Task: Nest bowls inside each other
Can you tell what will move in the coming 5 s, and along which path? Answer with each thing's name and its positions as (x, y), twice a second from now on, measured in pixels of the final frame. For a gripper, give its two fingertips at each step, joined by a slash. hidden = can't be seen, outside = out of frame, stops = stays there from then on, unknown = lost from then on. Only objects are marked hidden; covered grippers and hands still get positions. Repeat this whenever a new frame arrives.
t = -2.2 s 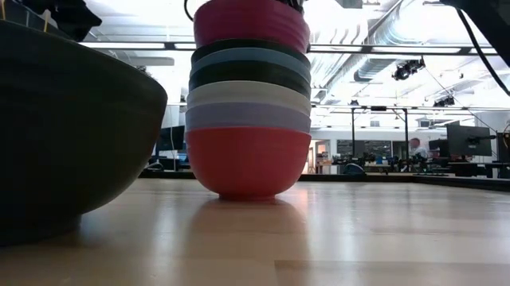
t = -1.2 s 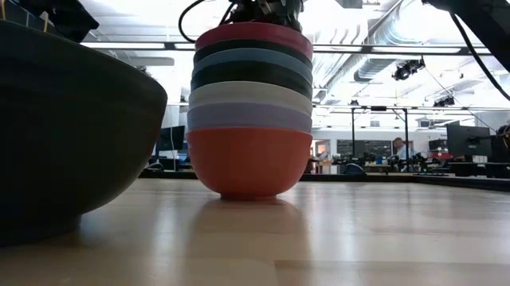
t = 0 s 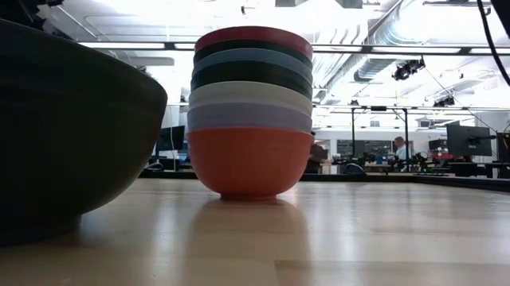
dark green bowl: (20, 131) (20, 131) (20, 131) (20, 131) (20, 131) (20, 131) (20, 131) (11, 126) (34, 127) (88, 94) (149, 35)
robot's left gripper: (46, 29)/(26, 4) (32, 33)/(13, 7) (72, 30)/(54, 4) (92, 51)/(64, 26) (109, 79)/(84, 53) (118, 80)/(95, 52) (103, 113)/(79, 90) (96, 110)/(88, 102) (111, 114)/(111, 114) (135, 81)/(135, 81) outside

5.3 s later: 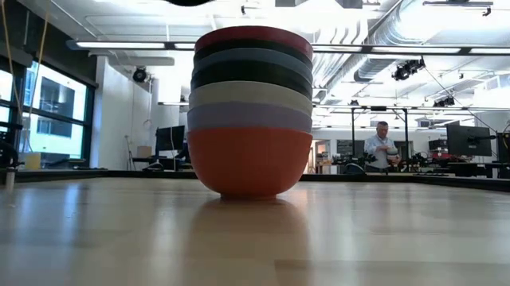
dark green bowl: (185, 0) (244, 0) (257, 20) (248, 42) (246, 52) stops
robot's left gripper: outside outside (273, 33)/(273, 33) (256, 45)/(256, 45) (254, 54)/(254, 54) (257, 62)/(256, 59) (259, 33)/(255, 18) outside outside outside outside

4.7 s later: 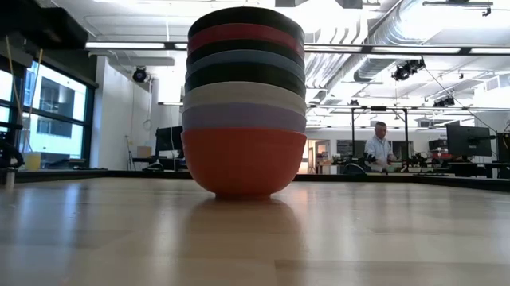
cream bowl: hidden hidden hidden hidden hidden hidden (16, 4) (112, 1) (186, 5) (230, 19) (247, 32)
robot's left gripper: outside outside outside outside outside outside (68, 10)/(68, 10) outside outside (261, 12)/(261, 12) (262, 35)/(262, 35)

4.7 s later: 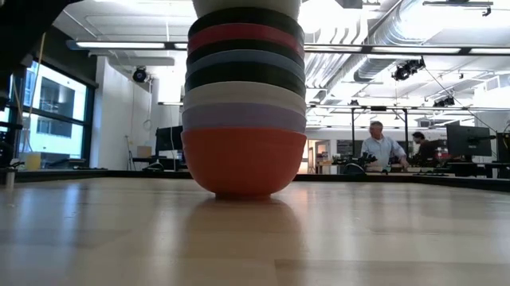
cream bowl: (247, 24) (246, 37) (246, 42) (246, 46) stops
robot's left gripper: (260, 20)/(260, 20) (257, 48)/(257, 48) (261, 48)/(261, 47) (263, 46)/(260, 34) outside outside outside outside outside outside outside

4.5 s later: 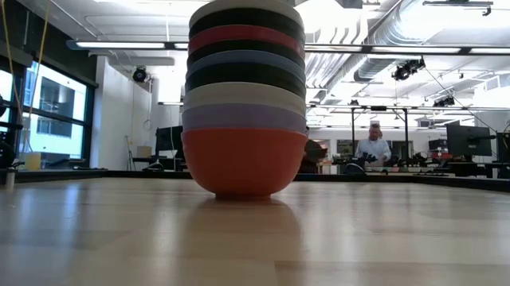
robot's left gripper: outside outside outside outside outside outside outside outside (125, 2)/outside (130, 45)/(119, 39) (128, 46)/(116, 43)

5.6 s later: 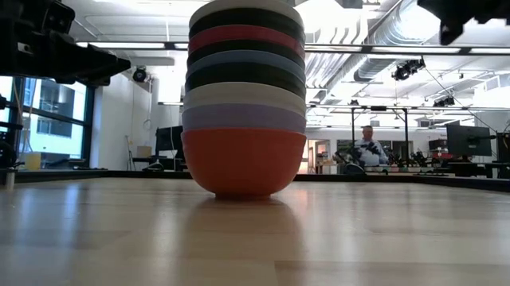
robot's right gripper: outside/(417, 3) (409, 23)/(399, 32) (411, 43)/(399, 53) (415, 63)/(403, 73) (416, 63)/(403, 72) (417, 64)/(404, 71) (417, 64)/(404, 72) (416, 65)/(403, 71) (412, 66)/(412, 66) (411, 67)/(408, 68) (409, 69)/(406, 70)

